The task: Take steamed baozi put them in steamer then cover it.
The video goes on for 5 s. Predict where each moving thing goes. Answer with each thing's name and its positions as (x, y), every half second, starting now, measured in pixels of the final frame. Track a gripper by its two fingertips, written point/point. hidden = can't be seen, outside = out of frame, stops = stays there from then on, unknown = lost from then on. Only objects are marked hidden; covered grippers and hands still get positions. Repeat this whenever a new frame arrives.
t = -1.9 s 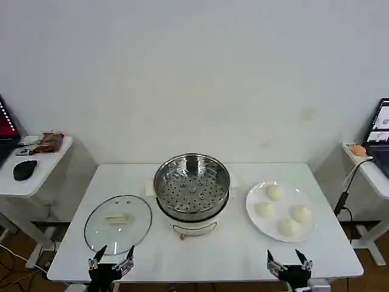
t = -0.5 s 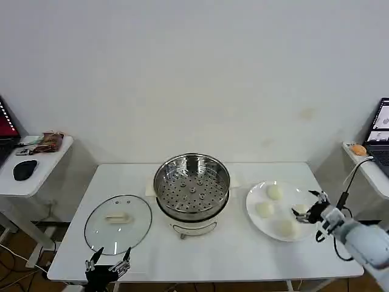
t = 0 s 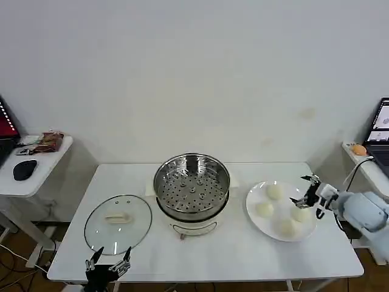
white steamed baozi: (274, 192) (274, 192) (274, 192) (274, 192) (274, 192) (274, 192) (274, 192) (275, 189) (268, 175) (251, 159) (231, 150)
robot's right gripper: (290, 198)/(298, 181) (285, 197)/(288, 179) (281, 197)/(281, 180) (284, 201)/(282, 184) (283, 203)/(280, 187) (279, 202)/(277, 187) (278, 201)/(277, 190) (280, 199)/(278, 187) (271, 181)/(268, 168) (252, 166)/(247, 153) (235, 159)/(226, 147)

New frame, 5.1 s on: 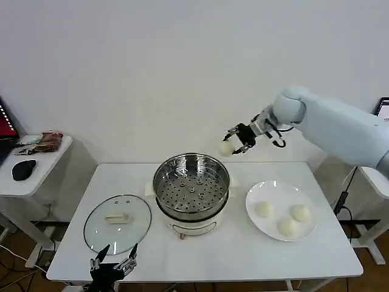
white steamed baozi: (227, 148) (207, 155) (197, 161) (194, 169) (193, 174) stops
robot's right gripper: (231, 160)/(221, 149) (215, 164)/(203, 156) (208, 171)/(195, 165) (206, 177)/(193, 174) (205, 180)/(192, 177) (207, 181)/(190, 176) (213, 167)/(196, 160) (235, 167)/(221, 152) (262, 189)/(252, 170) (274, 209)/(266, 191) (275, 217)/(267, 199)

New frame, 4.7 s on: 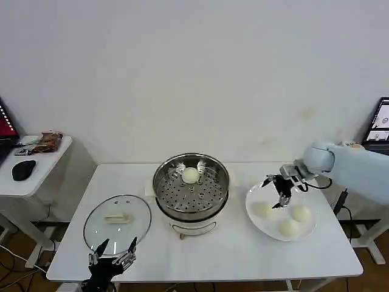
white steamed baozi: (264, 209) (264, 209) (264, 209) (265, 209) (266, 206) (259, 199) (240, 184) (221, 169) (198, 168) (182, 176) (174, 184)
robot's left gripper: (107, 239)/(131, 237) (106, 238)/(130, 236) (106, 240)/(130, 238) (106, 239)/(131, 237) (106, 240)/(131, 237) (108, 239)/(132, 237) (108, 239)/(132, 237) (108, 236)/(133, 235) (108, 234)/(132, 232) (109, 231)/(134, 229) (110, 231)/(135, 229)
robot's right gripper: (275, 214)/(267, 196) (274, 218)/(267, 201) (273, 221)/(267, 203) (271, 220)/(266, 206) (273, 220)/(268, 206) (272, 206)/(266, 192) (256, 185)/(249, 169) (228, 175)/(223, 158) (198, 179)/(195, 163) (183, 190)/(180, 175) (179, 196)/(176, 181)

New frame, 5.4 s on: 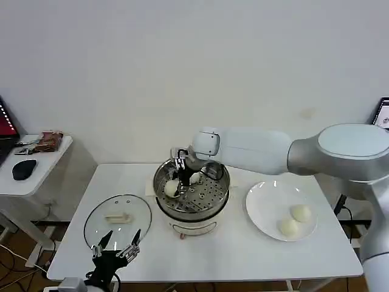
white steamed baozi: (289, 227) (289, 227) (289, 227) (289, 227) (289, 227) (289, 227) (289, 227) (289, 227) (289, 227) (292, 224) (286, 207)
robot's left gripper: (110, 231)/(135, 230) (111, 232)/(135, 230) (110, 234)/(134, 232) (107, 236)/(132, 234) (106, 234)/(130, 232) (105, 236)/(130, 233) (104, 236)/(129, 234) (104, 237)/(128, 234) (103, 236)/(128, 234) (104, 234)/(129, 231) (104, 233)/(129, 231)
robot's right gripper: (178, 199)/(176, 183) (179, 198)/(177, 179) (212, 186)/(209, 167) (265, 196)/(258, 176) (292, 215)/(284, 195) (299, 230)/(290, 210) (298, 237)/(290, 217) (296, 240)/(289, 221) (296, 240)/(290, 224) (298, 239)/(293, 223) (293, 220)/(287, 204)

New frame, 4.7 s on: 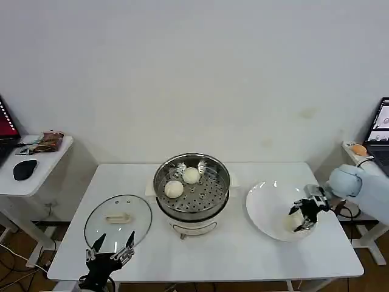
white steamed baozi: (293, 223) (281, 196) (250, 175) (220, 160) (199, 170) (194, 182) (195, 190) (195, 196) (195, 200) stops
robot's right gripper: (298, 235)/(293, 219) (287, 205)/(280, 189) (257, 177)/(250, 161) (226, 170)/(215, 156) (210, 181)/(196, 170) (208, 191)/(192, 184) (209, 198)/(192, 193) (209, 203)/(193, 200) (212, 207)/(191, 203) (212, 195)/(191, 191) (229, 180)/(211, 169)

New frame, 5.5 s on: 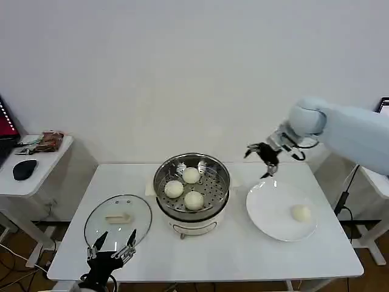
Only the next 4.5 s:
white steamed baozi: (301, 213) (301, 213) (301, 213) (301, 213) (302, 211) (303, 210) (295, 201) (269, 181) (237, 170) (218, 171)
robot's right gripper: (263, 183)/(250, 166) (296, 199)/(285, 181) (308, 215)/(298, 197) (311, 223)/(302, 205) (309, 226)/(302, 211) (309, 225)/(304, 212) (308, 215)/(303, 201) (276, 189)/(272, 175) (242, 180)/(238, 165) (221, 180)/(220, 165)

